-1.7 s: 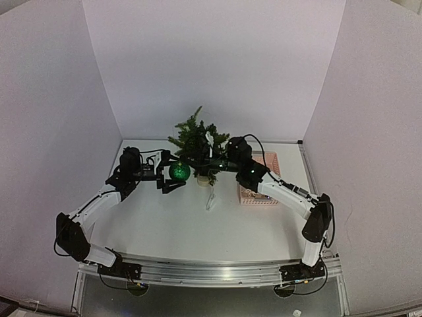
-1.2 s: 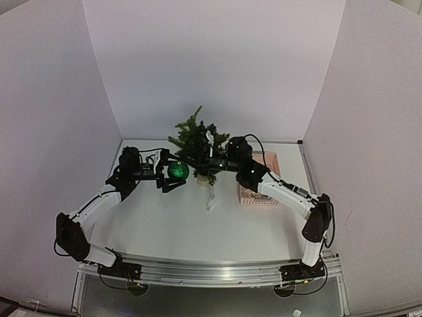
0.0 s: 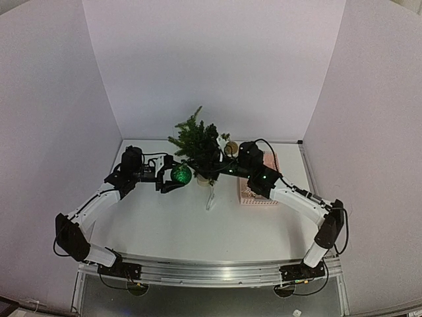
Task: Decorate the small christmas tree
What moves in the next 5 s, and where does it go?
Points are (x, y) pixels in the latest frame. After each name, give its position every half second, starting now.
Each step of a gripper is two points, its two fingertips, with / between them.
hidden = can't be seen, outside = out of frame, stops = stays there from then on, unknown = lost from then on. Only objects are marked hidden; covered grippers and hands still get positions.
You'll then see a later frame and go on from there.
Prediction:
green glitter bauble: (181, 174) (180, 176) (179, 178) (179, 177) (179, 177) (182, 177) (186, 175) (187, 172) (179, 167) (178, 160) (178, 153)
left gripper: (183, 164)/(185, 184) (183, 166)/(184, 186) (183, 168)/(183, 188) (182, 168)/(183, 188) (181, 168)/(185, 187) (182, 169)/(189, 185) (186, 167)/(193, 183) (186, 165)/(193, 180) (179, 160)/(185, 174) (179, 153)/(184, 168) (179, 146)/(182, 162)
right gripper: (187, 161)/(187, 164) (186, 165)/(187, 170) (185, 168)/(187, 174) (183, 167)/(185, 171) (183, 164)/(183, 166) (188, 164)/(189, 166) (196, 166)/(197, 168) (198, 162)/(198, 164) (187, 153)/(188, 155) (191, 154)/(191, 157) (194, 156)/(195, 159)

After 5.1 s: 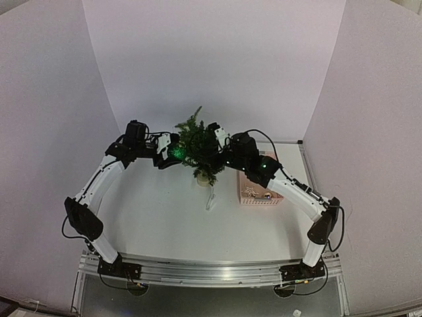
green glitter bauble: (177, 152) (174, 162) (175, 165) (175, 166) (179, 167) (187, 164) (193, 157) (192, 158) stops
left gripper: (179, 145)/(182, 161) (178, 152)/(177, 173) (181, 155)/(177, 176) (181, 155)/(178, 176) (182, 157)/(182, 177) (187, 155)/(190, 173) (193, 148)/(197, 166) (192, 149)/(197, 166) (191, 149)/(196, 166) stops
right gripper: (195, 156)/(196, 159) (193, 155)/(194, 162) (184, 159)/(185, 166) (182, 160)/(183, 164) (188, 162)/(188, 164) (197, 156)/(198, 158) (203, 149)/(203, 151) (199, 148)/(199, 150) (196, 148)/(197, 150) stops

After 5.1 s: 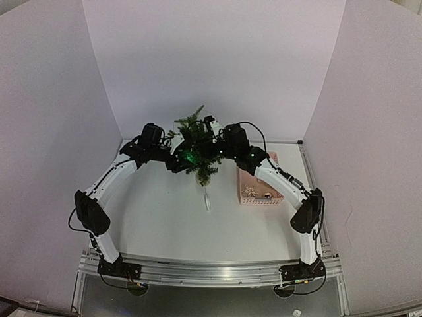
left gripper: (188, 149)/(193, 166) (188, 149)/(193, 166) (187, 148)/(193, 165) (187, 148)/(193, 165) (185, 149)/(191, 165) (185, 150)/(191, 166) (185, 151)/(191, 167) (185, 151)/(191, 168) (184, 153)/(189, 170) (179, 155)/(186, 171) (169, 150)/(177, 166)
right gripper: (194, 148)/(195, 150) (194, 147)/(195, 149) (194, 147)/(195, 149) (193, 147)/(194, 149) (193, 149)/(194, 151) (194, 149)/(194, 151) (194, 149)/(195, 151) (197, 142)/(199, 148) (200, 135)/(203, 145) (207, 138)/(209, 148) (243, 140)/(245, 152)

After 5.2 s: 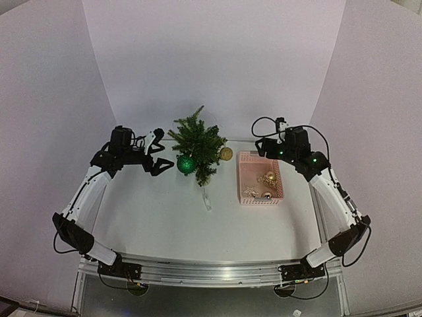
shiny mirror gold bauble: (267, 195) (267, 195) (267, 195) (267, 195) (267, 195) (266, 195) (266, 195) (261, 176) (256, 154) (232, 152) (200, 169)
left gripper: (165, 148)/(174, 164) (149, 153)/(164, 163) (147, 154)/(164, 161) (145, 155)/(162, 161) (144, 155)/(160, 160) (143, 155)/(159, 160) (143, 155)/(159, 160) (143, 154)/(158, 160) (143, 152)/(157, 161) (152, 153)/(162, 166) (173, 157)/(177, 174)
right gripper: (257, 141)/(260, 153) (267, 161)/(277, 166) (265, 179)/(278, 181) (261, 189)/(275, 190) (260, 193)/(272, 194) (260, 195)/(272, 195) (260, 195)/(271, 195) (255, 174)/(264, 177) (250, 150)/(256, 155) (226, 147)/(229, 153) (195, 165)/(196, 170)

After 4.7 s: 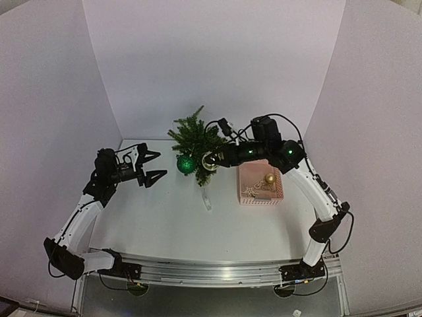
shiny mirror gold bauble: (210, 161) (194, 174) (193, 173) (182, 168) (172, 165) (177, 178) (178, 183) (175, 174) (176, 181) (176, 181) (177, 176)
left gripper: (160, 154)/(167, 172) (181, 159)/(183, 176) (185, 166)/(185, 176) (184, 169)/(184, 174) (183, 171)/(183, 173) (181, 168)/(181, 170) (179, 167)/(179, 169) stops
right gripper: (205, 157)/(207, 162) (189, 170)/(189, 175) (188, 168)/(189, 174) (193, 172)/(192, 178) (197, 174)/(196, 182) (203, 169)/(201, 177) (204, 166)/(203, 173) (187, 170)/(186, 177) (178, 171)/(177, 176) (175, 170)/(175, 174) (174, 171)/(175, 174)

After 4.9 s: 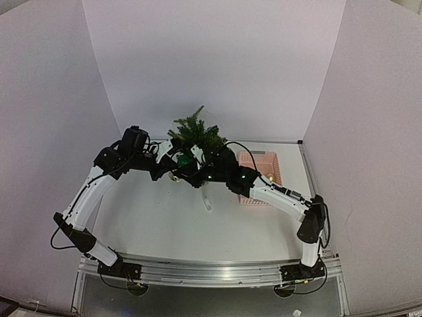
shiny mirror gold bauble: (176, 175) (183, 181) (191, 185) (202, 179) (206, 170) (210, 160) (213, 153) stops
left gripper: (177, 166)/(177, 168) (182, 170)/(182, 172) (188, 172)/(188, 174) (200, 169)/(200, 171) (204, 159)/(204, 161) (207, 150)/(207, 152) (210, 143)/(210, 145) stops
right gripper: (173, 171)/(173, 174) (182, 174)/(182, 176) (192, 175)/(192, 177) (205, 171)/(205, 173) (208, 162)/(208, 164) (212, 152)/(212, 154) (215, 145)/(215, 147) (215, 144)/(215, 146) (214, 143)/(214, 145) stops

